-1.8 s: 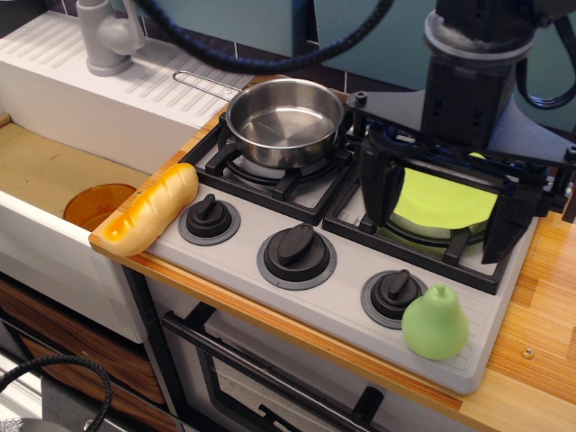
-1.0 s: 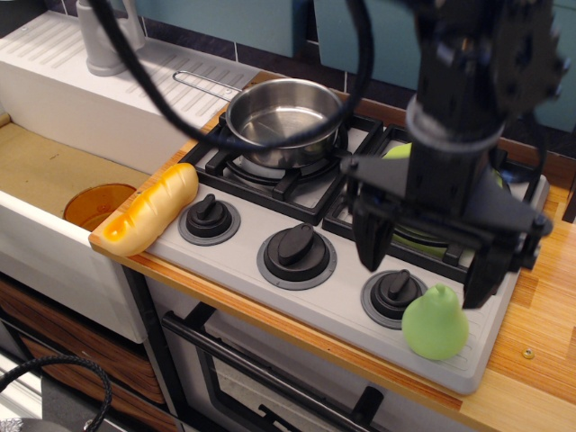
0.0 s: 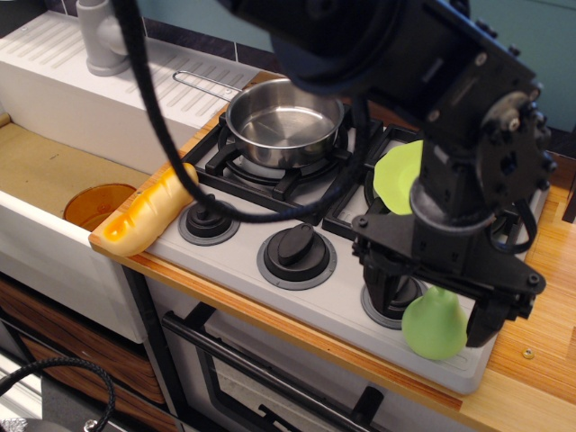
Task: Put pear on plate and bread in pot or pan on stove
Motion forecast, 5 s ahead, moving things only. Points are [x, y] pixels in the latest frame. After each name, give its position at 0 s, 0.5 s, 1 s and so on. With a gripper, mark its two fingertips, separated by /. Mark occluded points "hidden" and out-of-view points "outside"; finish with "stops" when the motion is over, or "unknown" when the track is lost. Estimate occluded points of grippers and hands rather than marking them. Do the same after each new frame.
green pear: [436, 325] [436, 325] [436, 325] [436, 325] [432, 328] [433, 279] [434, 172] [433, 123] [430, 133] [427, 144] [427, 146]
black robot gripper: [380, 312]/[472, 347] [381, 330]/[472, 367] [383, 346]/[471, 382] [387, 350]/[466, 382] [383, 354]/[458, 386] [382, 300]/[460, 334] [387, 192]/[456, 222] [391, 142]/[452, 169] [386, 151]/[452, 179] [382, 159]/[453, 189] [370, 126]/[441, 158]

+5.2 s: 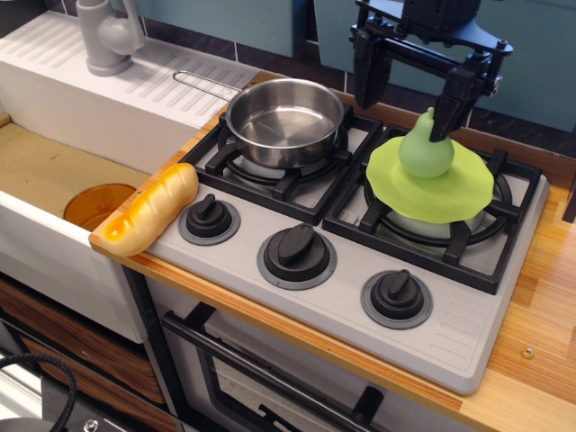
toy bread loaf: [150, 210] [150, 210] [150, 210] [150, 210] [150, 210] [150, 210] [146, 210] [141, 212] [150, 197] [183, 134] [216, 71]
black robot gripper: [364, 108]/[436, 141] [346, 105]/[415, 139] [177, 50]/[245, 88] [135, 60]/[195, 97] [115, 121]/[172, 152] [105, 169]/[160, 198] [112, 209]/[162, 236] [120, 207]/[165, 231] [131, 192]/[174, 214] [167, 131]/[211, 152] [203, 70]/[248, 89]

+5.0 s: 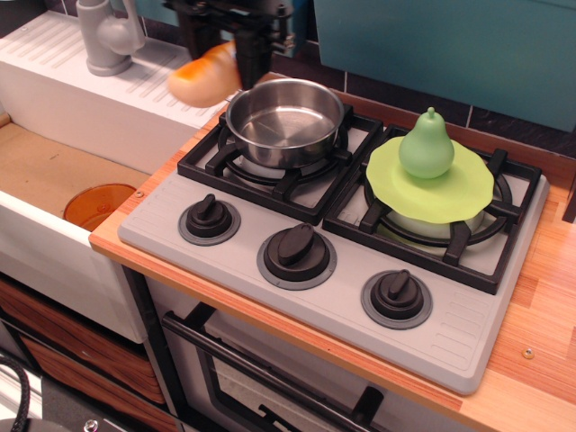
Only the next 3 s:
toy bread loaf: [216, 71] [244, 95] [269, 116] [276, 121] stops
black robot gripper: [203, 70]/[248, 89] [230, 92]/[274, 112] [242, 113]/[294, 134] [243, 103]/[308, 128] [250, 75]/[322, 103] [300, 84]/[377, 112] [324, 94]/[400, 118]

